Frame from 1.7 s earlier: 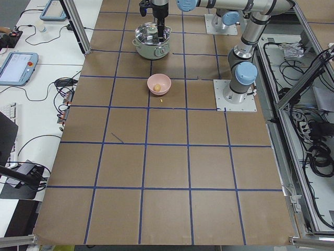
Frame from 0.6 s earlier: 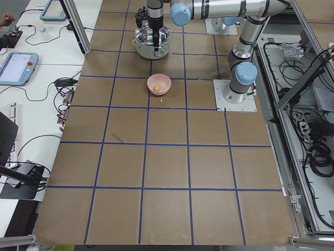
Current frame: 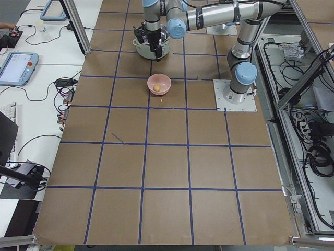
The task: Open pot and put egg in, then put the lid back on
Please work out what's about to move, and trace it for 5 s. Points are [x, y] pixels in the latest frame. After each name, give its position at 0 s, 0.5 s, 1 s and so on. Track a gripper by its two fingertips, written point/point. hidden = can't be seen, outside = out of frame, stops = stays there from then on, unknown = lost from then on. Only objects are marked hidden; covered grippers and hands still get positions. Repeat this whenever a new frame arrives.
robot's left gripper: [158, 62]/[153, 53] [160, 69]/[151, 62] [161, 72]/[150, 66] [161, 75]/[149, 70] [164, 82]/[151, 78] [167, 86]/[155, 81] [168, 86]/[156, 81] [167, 85]/[155, 80] [166, 85]/[153, 81] [165, 87]/[152, 84] [164, 90]/[153, 87]

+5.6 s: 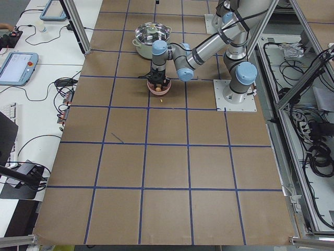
brown egg: [158, 89] [158, 89] [158, 89] [158, 89] [158, 89] [158, 88] [157, 84] [157, 79] [155, 69] [154, 64] [153, 63]
robot's left gripper: [162, 90]/[156, 89] [162, 90]/[156, 89] [162, 90]/[156, 89] [162, 90]/[156, 89] [163, 90]/[157, 89] [161, 89]/[155, 88] [161, 87]/[155, 85] [161, 80]/[154, 79] [158, 69]/[152, 67] [158, 65]/[151, 63] [157, 63]/[151, 61]
robot's right gripper: [157, 5]/outside [157, 5]/outside [157, 5]/outside [157, 5]/outside [158, 6]/outside [158, 6]/outside [157, 5]/outside [151, 9]/[152, 2] [149, 20]/[149, 13] [149, 29]/[150, 22] [150, 32]/[151, 24]

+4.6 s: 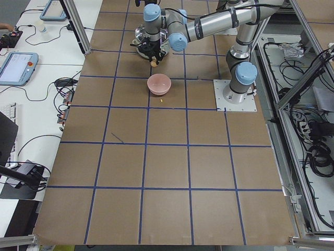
brown egg: [153, 63] [153, 63] [153, 62] [151, 60] [151, 52] [152, 41] [153, 40] [153, 38] [153, 38] hidden hidden
glass pot lid: [152, 32] [152, 32] [152, 32] [150, 28] [149, 18] [149, 5] [150, 4] stops
robot's left gripper: [158, 65]/[151, 62] [157, 63]/[151, 61] [157, 63]/[150, 61] [156, 61]/[149, 59] [155, 54]/[149, 51] [156, 44]/[151, 40] [153, 39]/[151, 35] [152, 37]/[151, 33] [153, 41]/[152, 37] [154, 44]/[153, 40] [152, 43]/[150, 37]
robot's right gripper: [149, 29]/[150, 22] [150, 32]/[151, 25] [151, 32]/[151, 28] [149, 29]/[150, 25] [148, 15]/[149, 11] [149, 0]/outside outside stops

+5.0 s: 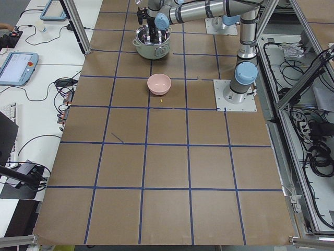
glass pot lid: [151, 3] [150, 6] [150, 9] [150, 13] [150, 20] [150, 27] [150, 33] stops
robot's left gripper: [151, 43]/[150, 36] [154, 40]/[151, 32] [162, 39]/[160, 28] [166, 38]/[165, 28] stops
robot's right gripper: outside outside outside [149, 13]/[150, 9] [148, 28]/[149, 24] stops

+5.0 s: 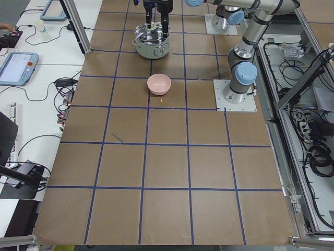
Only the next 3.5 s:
robot's right gripper: [149, 29]/[150, 26] [148, 28]/[149, 24] [148, 28]/[149, 24] [149, 29]/[150, 25] [149, 30]/[150, 26] [150, 30]/[151, 26] [149, 28]/[150, 24] [147, 19]/[148, 15]

